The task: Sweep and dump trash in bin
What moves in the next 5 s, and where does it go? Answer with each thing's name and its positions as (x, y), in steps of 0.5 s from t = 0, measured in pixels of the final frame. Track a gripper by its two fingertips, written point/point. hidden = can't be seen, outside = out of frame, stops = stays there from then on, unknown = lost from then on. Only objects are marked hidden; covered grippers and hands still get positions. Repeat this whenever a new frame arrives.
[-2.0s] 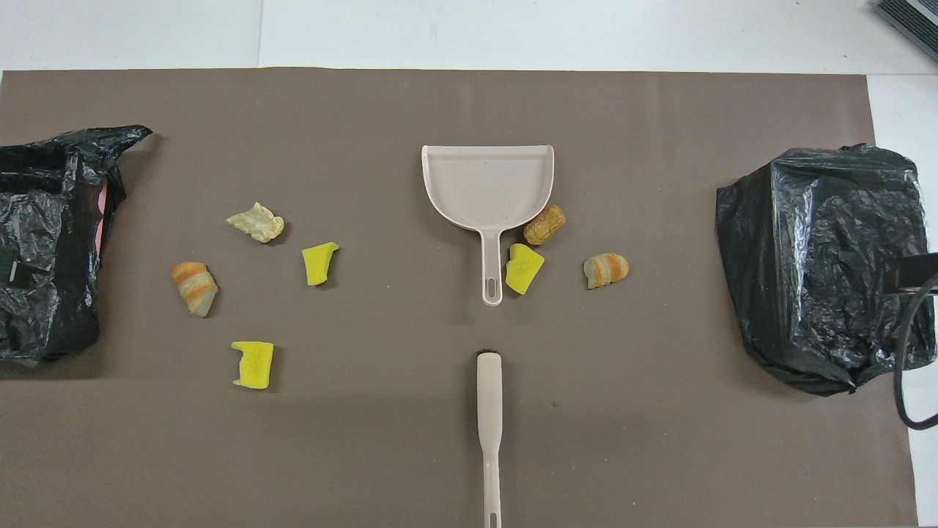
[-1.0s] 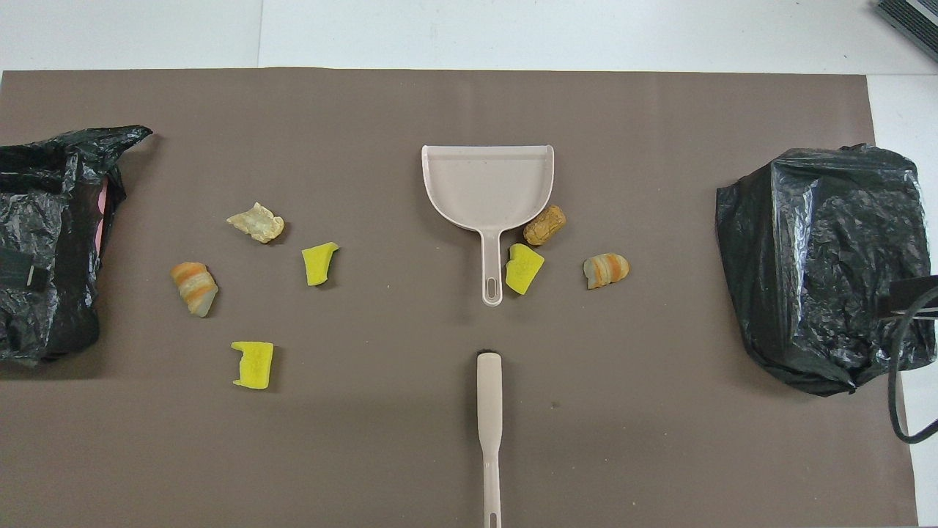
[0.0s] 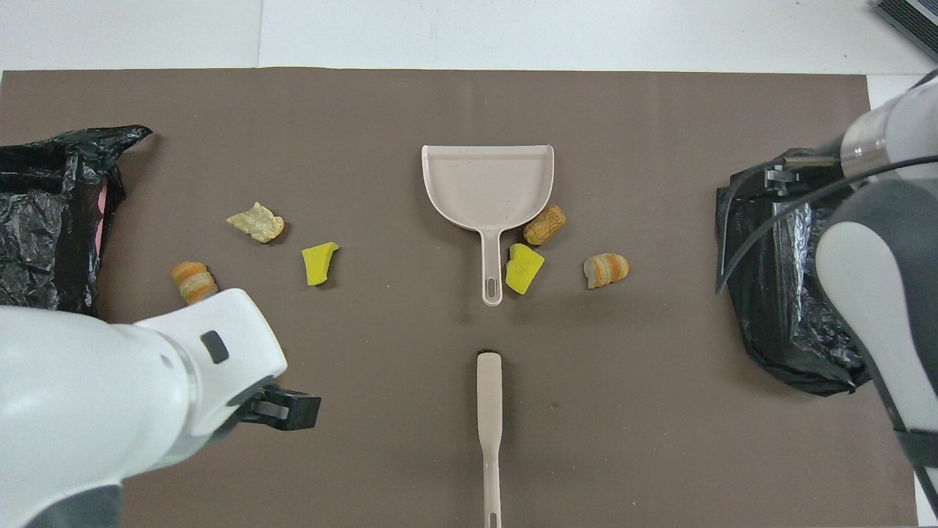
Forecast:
beige dustpan: (488, 201) (488, 201) (488, 201) (488, 201) (488, 201) (486, 201) (487, 193) (531, 170) (515, 213) (474, 260) (445, 288)
beige hand brush: (490, 437) (490, 437) (490, 437) (490, 437) (490, 437) (490, 437) (489, 435) (459, 412) (318, 310) (172, 281) (144, 307)
robot's left gripper: (359, 427)/(282, 410) (441, 466)/(372, 449) (490, 485)/(426, 472) (516, 484)/(456, 475) (520, 483)/(464, 476) (511, 478)/(472, 476) (491, 463)/(476, 463) (420, 407)/(404, 409) (306, 325)/(290, 329) (190, 312)/(173, 318) (166, 340)/(150, 346)
robot's right gripper: (745, 165)/(678, 162) (593, 182)/(534, 172) (547, 220)/(492, 217) (522, 248)/(469, 248) (524, 259)/(472, 259) (507, 264)/(489, 264) (563, 238)/(545, 245) (648, 227)/(635, 242) (596, 241)/(590, 259) (563, 263)/(560, 281) (529, 280)/(527, 298)

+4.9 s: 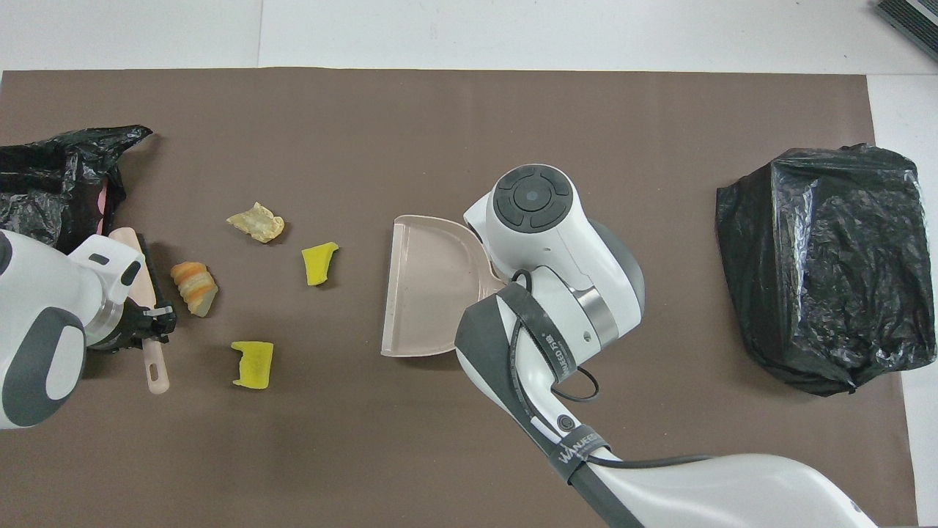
beige dustpan: (446, 287) (436, 291) (424, 299) (424, 297) stops
beige hand brush: (141, 308) (173, 295) (203, 289) (240, 293) (321, 337) (326, 355) (249, 386) (210, 411) (266, 379) (290, 367) (332, 336)
pale crumpled food scrap: (256, 223) (256, 223) (265, 223) (300, 225) (343, 230) (355, 232) stops
large striped croissant piece: (195, 287) (209, 280) (236, 279) (276, 282) (388, 314) (425, 323) (425, 323) (425, 321) (428, 323) (428, 322) (437, 314)
tapered yellow sponge piece: (318, 263) (318, 263) (318, 263) (318, 263) (410, 287) (445, 288) (445, 287) (444, 286) (448, 289) stops
notched yellow sponge piece: (254, 364) (254, 364) (254, 364) (254, 364) hidden hidden hidden (254, 364) (288, 340) (304, 330) (382, 312)
robot's left gripper: (163, 337)/(147, 343) (190, 324)/(174, 325) (225, 321)/(210, 319) (280, 338)/(266, 335) (340, 378)/(326, 373) (302, 402)/(286, 400) (241, 420)/(224, 426) (246, 433)/(230, 442) (317, 389)/(304, 397) (380, 397)/(365, 399) (358, 368)/(342, 367)
robot's right gripper: (528, 280)/(527, 299) (519, 287)/(516, 305) (500, 296)/(498, 315) (503, 296)/(501, 314) (505, 296)/(503, 314) (505, 296)/(503, 314) (504, 296)/(502, 313) (505, 296)/(502, 314) (510, 299)/(507, 317) stops

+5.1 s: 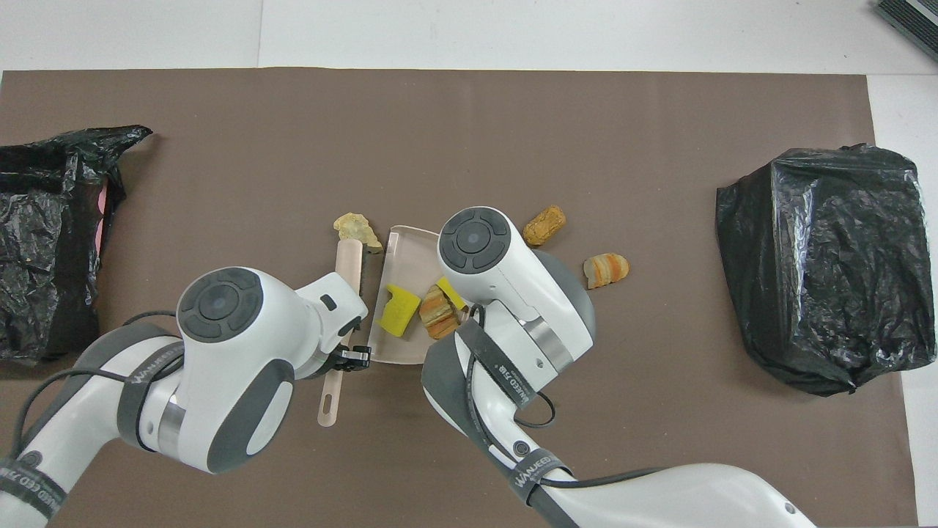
beige dustpan: (432, 299) (432, 299) (432, 299) (432, 299) (432, 299) (435, 293) (486, 257) (624, 225) (819, 243) (926, 289) (923, 282)
beige hand brush: (340, 330) (322, 315) (287, 262) (338, 309) (345, 317) (297, 346) (320, 400) (376, 450) (415, 469) (427, 469) (432, 466)
pale crumpled food scrap: (355, 232) (355, 232) (356, 232) (412, 264) (418, 267) (425, 264) (475, 228) (610, 193) (803, 212) (935, 261) (918, 253)
large striped croissant piece: (438, 312) (438, 312) (438, 312) (438, 312) (438, 312) (441, 308) (489, 277) (619, 252) (809, 277) hidden (925, 304)
tapered yellow sponge piece: (454, 290) (454, 290) (454, 290) (454, 290) (455, 290) (459, 286) (509, 252) (647, 224) (841, 247) hidden hidden
notched yellow sponge piece: (397, 308) (397, 308) (397, 307) (397, 307) (397, 306) (394, 295) (440, 261) (568, 232) (759, 260) (921, 317) (891, 313)
robot's left gripper: (342, 358)/(327, 357) (291, 295)/(276, 292) (295, 313)/(282, 307) (340, 347)/(327, 340) (316, 340)/(301, 337) (309, 398)/(292, 397) (354, 469)/(337, 470) (415, 508)/(399, 508) (438, 516)/(423, 517) (439, 515)/(422, 517) (455, 510)/(408, 512)
robot's right gripper: (512, 303)/(509, 320) (512, 303)/(509, 321) (513, 303)/(509, 321) (513, 304)/(509, 321) (513, 304)/(509, 321) (523, 293)/(518, 311) (620, 249)/(614, 268) (862, 262)/(856, 284) outside outside outside

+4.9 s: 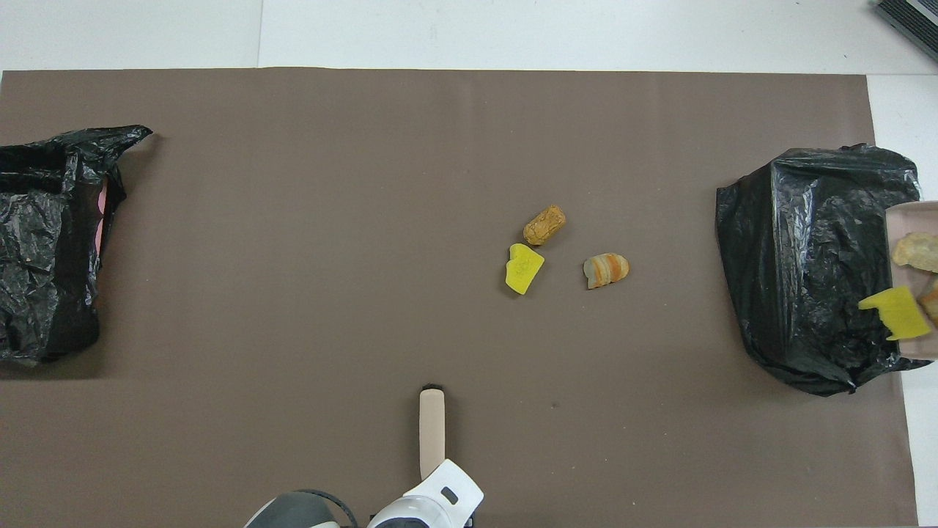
beige dustpan: (923, 282) (922, 282) (927, 267) (931, 263) (918, 251) (726, 195) (639, 187) (491, 179) (453, 180) (431, 189) (428, 191)
pale crumpled food scrap: (919, 252) (914, 254) (887, 255) (876, 255) (876, 255) hidden hidden (876, 255) stops
large striped croissant piece: (934, 302) (901, 307) (833, 310) (808, 311) (808, 311) (808, 311) hidden (808, 311) stops
tapered yellow sponge piece: hidden (925, 299) (897, 302) (885, 304) hidden hidden hidden (885, 304) stops
notched yellow sponge piece: (897, 312) (876, 313) (866, 312) (865, 311) (865, 311) hidden hidden (865, 311) stops
robot's left gripper: (450, 513)/(410, 515) (442, 435)/(383, 435) (338, 314)/(267, 307) (215, 282)/(129, 269) (157, 264)/(67, 253) (121, 242)/(29, 236) (122, 243)/(29, 236) (118, 242)/(25, 236) (122, 243)/(29, 236) stops
robot's right gripper: outside outside outside outside outside (792, 271)/(772, 284) (601, 261)/(580, 265) (487, 243)/(468, 243) (446, 252)/(428, 252) (445, 254)/(422, 254) (462, 245)/(404, 245)

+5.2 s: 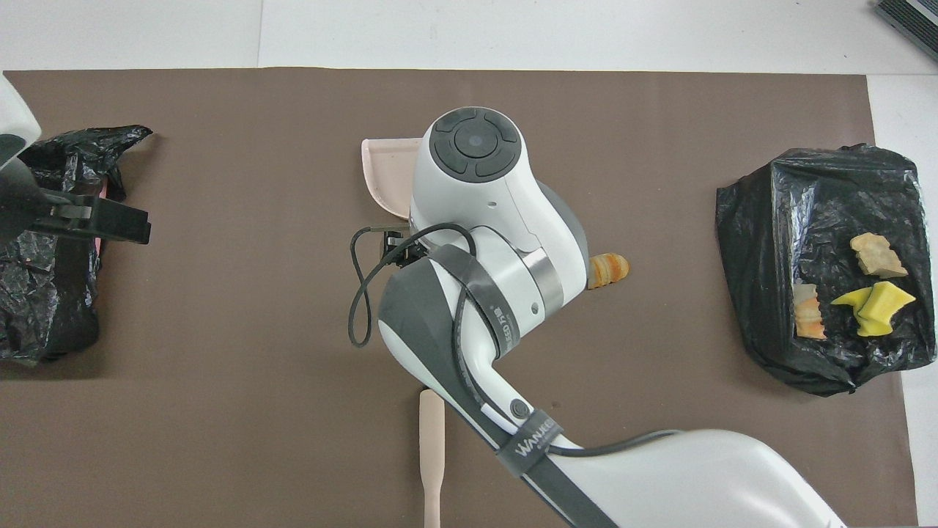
beige dustpan: (428, 191) (428, 191) (428, 191) (428, 191) (428, 191) (428, 191) (428, 191) (428, 191) (432, 187) (431, 199) (421, 232)
beige hand brush: (432, 463) (432, 463) (432, 463) (432, 463) (432, 463) (432, 463) (432, 463) (432, 463) (482, 453) (558, 406) (630, 340)
robot's left gripper: (140, 232)/(50, 224) (248, 228)/(174, 214) (356, 245)/(293, 232) (438, 263)/(383, 252) (449, 261)/(395, 251) (451, 263)/(399, 253) (457, 257)/(405, 248) (455, 250)/(414, 242) (431, 235)/(413, 230) (392, 254)/(376, 241) (361, 260)/(353, 241)
robot's right gripper: (468, 262)/(407, 262) (485, 375)/(417, 379) (475, 485)/(410, 488) (465, 521)/(406, 523) (462, 520)/(406, 522) (459, 519)/(408, 521) (440, 518)/(425, 518) (443, 518)/(428, 518) (509, 502)/(492, 500) (584, 437)/(566, 437) (676, 351)/(660, 355)

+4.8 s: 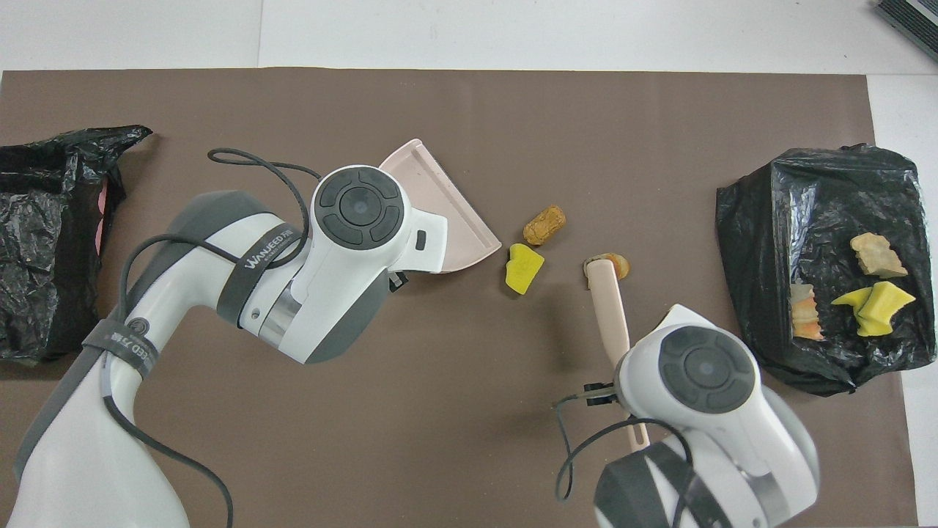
beige dustpan: (422, 220) (420, 250) (419, 276) (425, 288) (423, 295) (417, 296) (414, 288) (413, 285) (407, 282) (397, 278) (337, 255)
beige hand brush: (620, 356) (644, 315) (655, 285) (602, 305) (537, 324) (500, 329) (569, 269) (586, 256) (522, 306) (488, 332) (504, 393)
heart-shaped yellow sponge piece: (523, 267) (523, 267) (523, 267) (511, 270) (462, 280) (428, 279) (418, 267) (416, 263) (400, 263) (381, 260) (314, 234)
brown bread nugget: (544, 224) (544, 224) (544, 224) (542, 224) (534, 222) (531, 221) (531, 221) (518, 229) (464, 250) (423, 264) (362, 244)
small striped croissant piece: (605, 270) (605, 270) (601, 271) (570, 279) (512, 295) (441, 315) (415, 314) (415, 309) (412, 309) (404, 307) (332, 286)
robot's left gripper: (374, 259)/(362, 242) (345, 265)/(341, 246) (352, 300)/(349, 281) (354, 309)/(351, 290) (348, 319)/(346, 300) (346, 318)/(342, 299) (344, 316)/(339, 297) (345, 311)/(339, 293) (342, 311)/(337, 293) (326, 301)/(322, 282) (253, 276)/(250, 256)
robot's right gripper: (645, 382)/(629, 385) (673, 326)/(657, 330) (681, 311)/(666, 314) (604, 336)/(590, 339) (511, 371)/(497, 372) (491, 373)/(476, 374) (630, 277)/(615, 280) (590, 296)/(577, 302) (511, 366)/(498, 370) (527, 370)/(511, 371) (519, 449)/(501, 448)

